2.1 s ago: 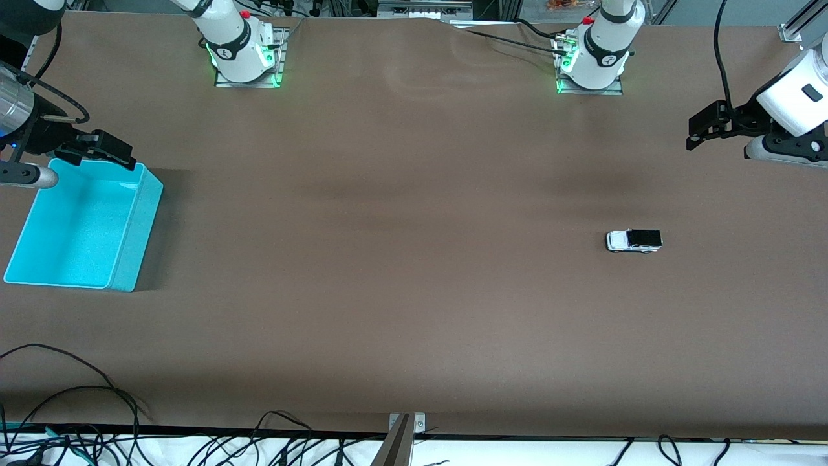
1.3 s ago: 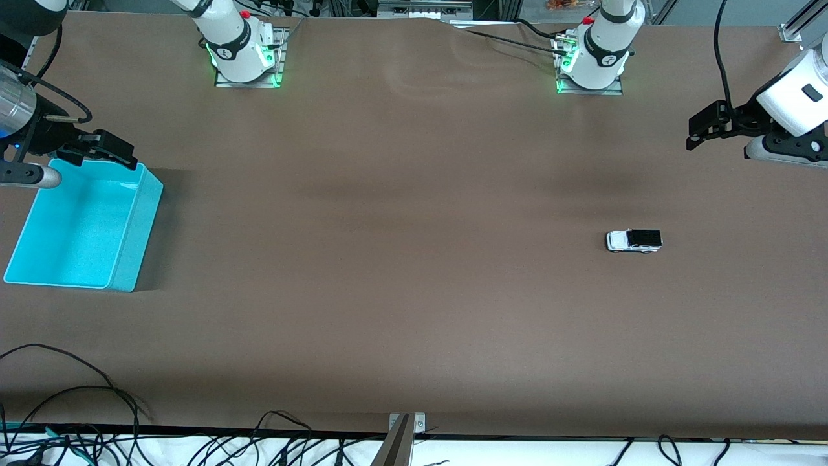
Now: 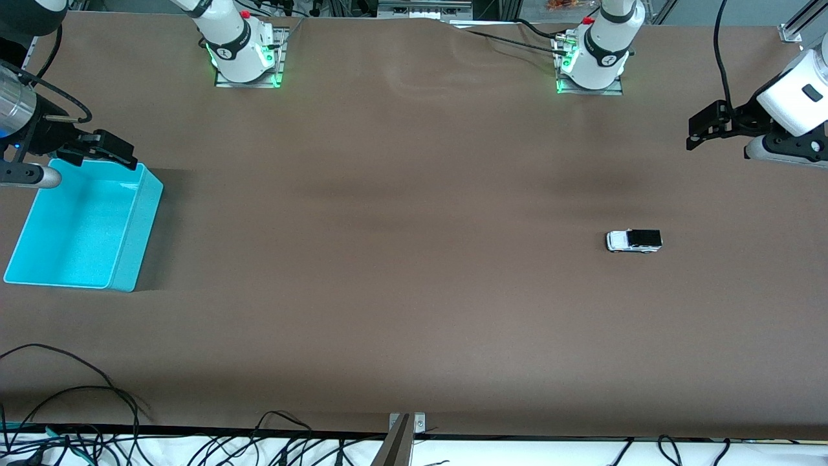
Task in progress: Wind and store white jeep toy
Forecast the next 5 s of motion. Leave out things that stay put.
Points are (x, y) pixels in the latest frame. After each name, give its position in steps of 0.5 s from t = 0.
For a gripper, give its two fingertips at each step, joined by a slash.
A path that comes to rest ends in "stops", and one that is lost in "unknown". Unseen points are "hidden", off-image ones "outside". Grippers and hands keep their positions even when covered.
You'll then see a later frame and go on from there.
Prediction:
robot's left gripper: (686, 147)/(739, 156) (687, 147)/(740, 156) (685, 150)/(738, 158) (684, 151)/(737, 160) (672, 164)/(720, 177) (684, 174)/(727, 198) (695, 178)/(728, 212) (699, 195)/(721, 234) (674, 215)/(686, 253) (649, 227)/(653, 261) (642, 230)/(644, 262)

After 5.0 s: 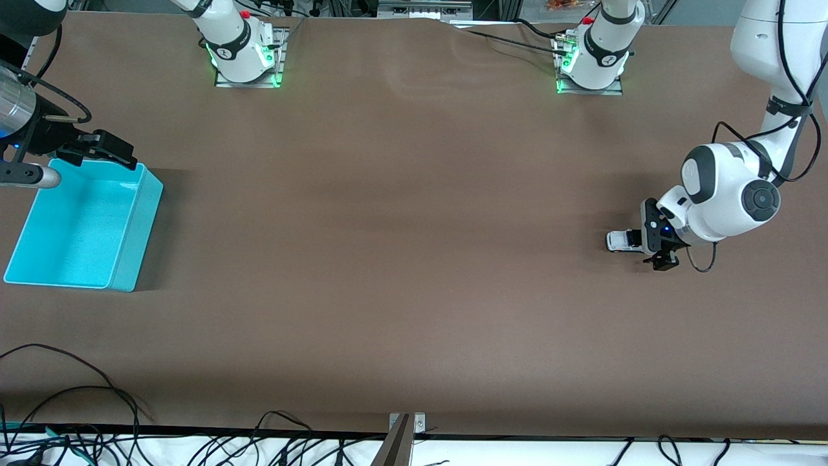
white jeep toy: (634, 241) (634, 240) (636, 239) (640, 239) (670, 242) (700, 244) (720, 244) (728, 242) (723, 240) (682, 239) (607, 239)
robot's left gripper: (642, 230)/(644, 262) (635, 228)/(636, 254) (633, 233)/(633, 251) (640, 233)/(640, 251) (671, 236)/(671, 254) (710, 239)/(711, 256) (727, 239)/(729, 257) (733, 239)/(736, 256) (741, 225)/(745, 258) (746, 224)/(754, 260) (731, 221)/(743, 259)

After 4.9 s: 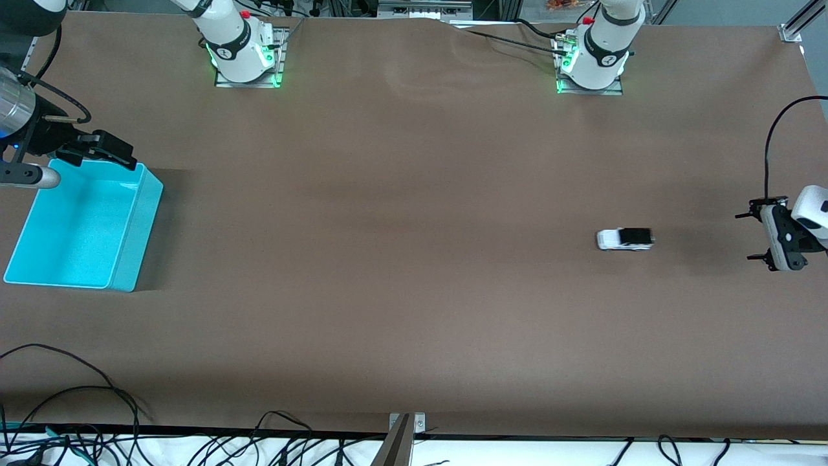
white jeep toy: (625, 239) (529, 239) (417, 241) (306, 243) (208, 245) (168, 246) stops
robot's left gripper: (736, 220)/(747, 258) (708, 208)/(726, 247) (671, 188)/(696, 224) (634, 169)/(670, 198) (619, 148)/(658, 174) (611, 124)/(655, 149) (628, 139)/(677, 160) (672, 152)/(726, 168) (683, 149)/(738, 160) (685, 140)/(737, 150) (684, 140)/(736, 149)
robot's right gripper: (82, 162)/(131, 166) (78, 162)/(127, 166) (89, 163)/(138, 166) (93, 158)/(141, 161) (98, 164)/(147, 159) (126, 187)/(167, 161) (151, 225)/(174, 186) (151, 247)/(165, 211) (163, 258)/(168, 224) (168, 264)/(172, 231) (172, 257)/(174, 240)

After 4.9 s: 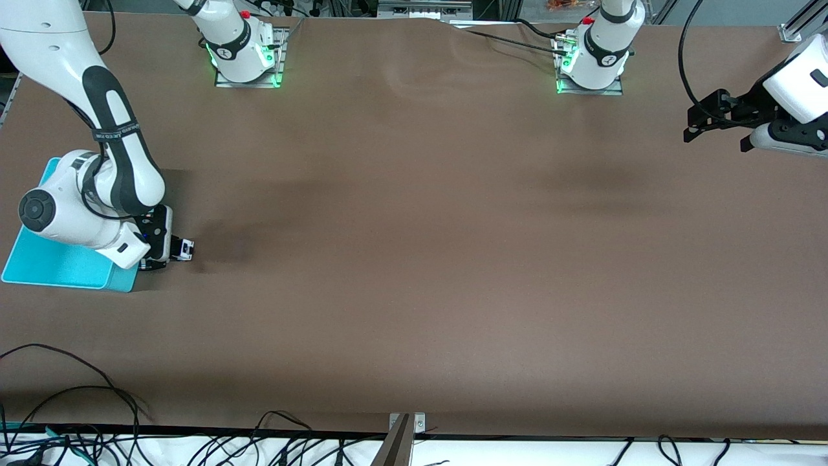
white jeep toy: (168, 249) (160, 249) (146, 244) (103, 215) (86, 201) (102, 209) stops
robot's left gripper: (684, 139)/(736, 149) (686, 148)/(738, 156) (702, 149)/(755, 155) (695, 145)/(747, 152) (691, 143)/(742, 150) (686, 132)/(737, 140) stops
robot's right gripper: (172, 257)/(174, 240) (175, 261)/(177, 242) (140, 254)/(143, 234) (65, 210)/(69, 190) (92, 210)/(94, 192) (104, 218)/(106, 201) (101, 227)/(105, 195) (73, 238)/(79, 201) (60, 240)/(81, 201) (80, 231)/(120, 207) (97, 221)/(144, 216)

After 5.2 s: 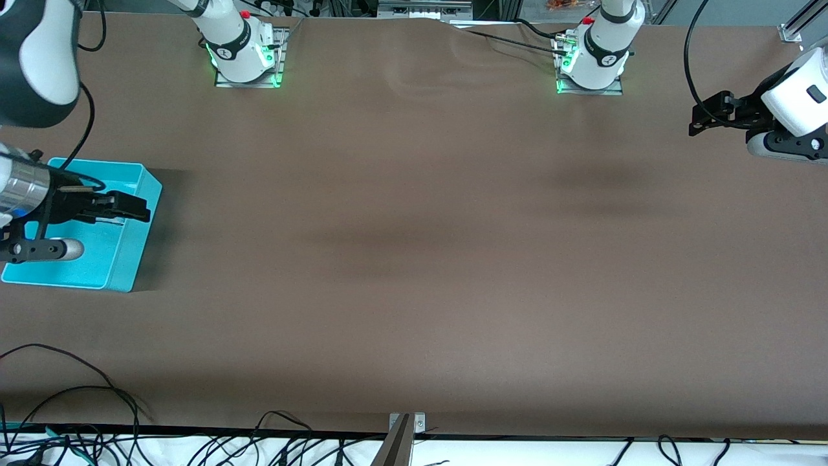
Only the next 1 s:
robot's right gripper: (96, 216)/(146, 215) (92, 181)/(142, 188) (91, 172)/(139, 179)

